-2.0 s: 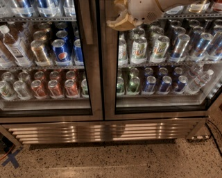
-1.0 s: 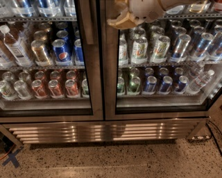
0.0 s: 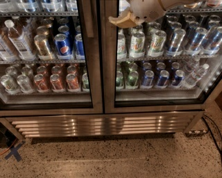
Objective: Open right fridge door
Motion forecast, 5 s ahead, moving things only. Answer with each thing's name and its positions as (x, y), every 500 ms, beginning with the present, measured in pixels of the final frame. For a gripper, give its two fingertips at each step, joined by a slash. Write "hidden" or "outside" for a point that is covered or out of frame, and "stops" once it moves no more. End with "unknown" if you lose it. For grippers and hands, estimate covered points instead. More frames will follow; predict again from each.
robot gripper: (109, 19)/(117, 0) (111, 16)/(118, 0) (112, 14)/(119, 0) (112, 13)/(119, 0) (112, 12)/(119, 0) (113, 11)/(120, 0) (113, 10)/(120, 0) (112, 9)/(119, 0) (113, 9)/(120, 0) (113, 12)/(120, 0) (113, 23)/(120, 0)

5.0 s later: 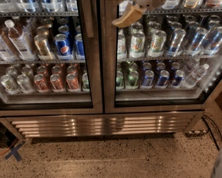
robot gripper: (113, 23)/(120, 0) (118, 34)/(124, 0) (118, 39)/(124, 0) (116, 39)/(122, 0) (116, 41)/(121, 0) (110, 33)/(115, 0) (106, 21)/(108, 0) (106, 13)/(104, 1) (106, 11)/(104, 3) stops

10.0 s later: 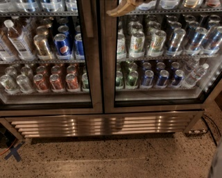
steel-framed glass fridge door: (161, 54) (161, 54) (161, 54) (161, 54) (161, 54) (161, 54) (161, 54) (161, 54) (161, 54) (160, 51) (157, 50)
robot gripper: (107, 13)/(106, 4) (108, 13)/(107, 4) (108, 13)/(107, 4) (108, 13)/(107, 4) (108, 13)/(107, 4) (108, 13)/(107, 4) (108, 13)/(108, 4) (108, 13)/(108, 5) (108, 14)/(108, 5) (111, 15)/(110, 6) (113, 16)/(113, 7)

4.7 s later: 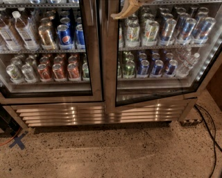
steel-framed glass fridge door: (159, 51) (156, 49) (148, 47) stops
robot gripper: (112, 16)/(111, 7) (113, 16)/(113, 7) (113, 16)/(113, 7) (112, 17)/(113, 8) (113, 16)/(113, 7) (115, 11)/(115, 5) (116, 0)/(117, 0) (125, 10)/(124, 6) (128, 14)/(126, 9) (139, 29)/(134, 9) (172, 74)/(158, 7)

